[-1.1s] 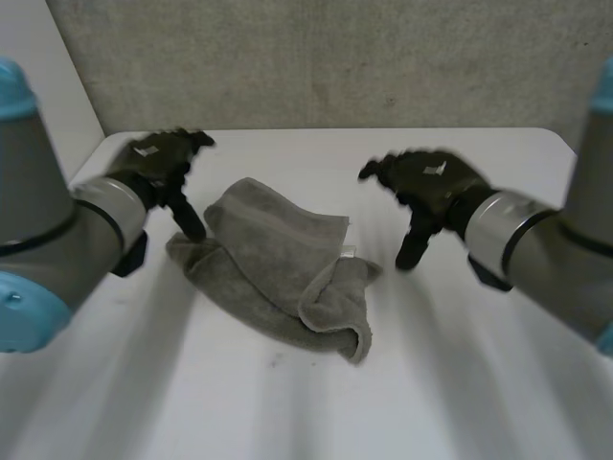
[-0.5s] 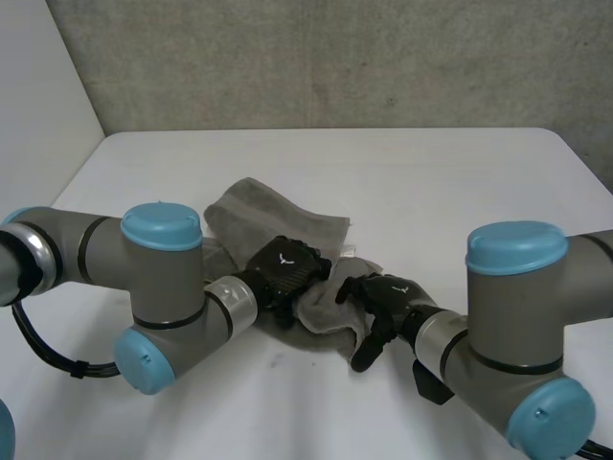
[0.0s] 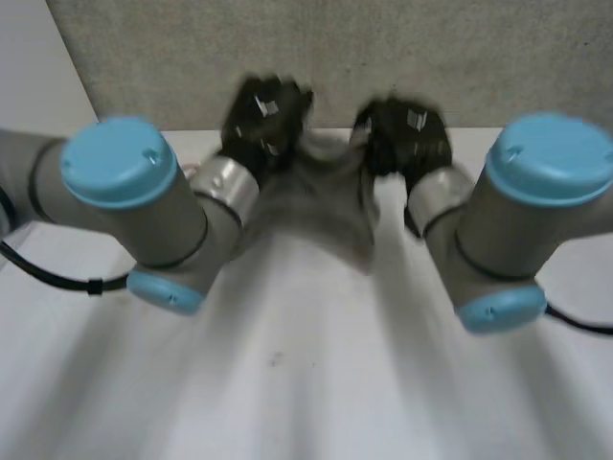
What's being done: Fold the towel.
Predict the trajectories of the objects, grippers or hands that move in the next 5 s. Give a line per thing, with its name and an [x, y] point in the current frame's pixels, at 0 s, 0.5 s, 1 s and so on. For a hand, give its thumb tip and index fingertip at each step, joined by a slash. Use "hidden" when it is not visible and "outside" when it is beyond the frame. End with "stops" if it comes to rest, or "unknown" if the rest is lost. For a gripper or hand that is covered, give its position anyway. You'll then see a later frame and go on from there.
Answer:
gray towel: [302, 192] [273, 280] [285, 286] [292, 245] [306, 207] [310, 256] [298, 266] [290, 275] [287, 261] [289, 214] [292, 168]
left five-fingered robot hand: [292, 144]/[306, 120] [287, 321]/[299, 270] [273, 314]/[305, 231] [276, 198]/[312, 149] [259, 144]/[270, 117] [207, 273]/[220, 243] [178, 275]/[194, 238] [169, 312]/[184, 276] [164, 293]/[178, 260] [166, 192]/[179, 161] [168, 91]/[180, 62]
right five-fingered robot hand: [368, 163]/[354, 139] [361, 280]/[340, 255] [385, 302]/[369, 287] [387, 246]/[372, 230] [388, 198]/[372, 178] [388, 283]/[359, 248] [384, 271]/[344, 216] [359, 251]/[331, 219] [367, 212]/[347, 192] [424, 142]/[407, 121] [482, 73]/[467, 50]

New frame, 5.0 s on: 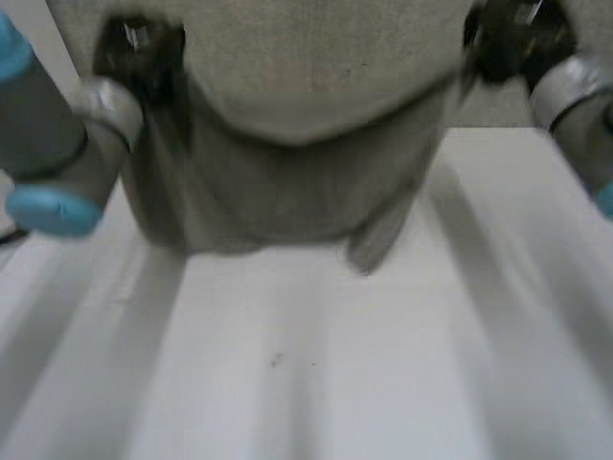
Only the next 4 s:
gray towel: [292, 168] [319, 164] [318, 270] [320, 270] [320, 266] [322, 261] [324, 264] [329, 257] [334, 260]
left five-fingered robot hand: [168, 91]/[180, 62] [175, 163]/[187, 135] [184, 301]/[194, 277] [170, 300]/[181, 276] [170, 319]/[189, 270] [168, 337]/[196, 260] [161, 316]/[189, 258] [158, 286]/[174, 252] [114, 248]/[132, 210]
right five-fingered robot hand: [482, 73]/[467, 50] [478, 173]/[461, 148] [465, 311]/[433, 285] [471, 321]/[425, 286] [480, 321]/[448, 299] [506, 301]/[487, 286] [511, 314]/[494, 303] [523, 292]/[505, 276] [580, 221]/[558, 209]

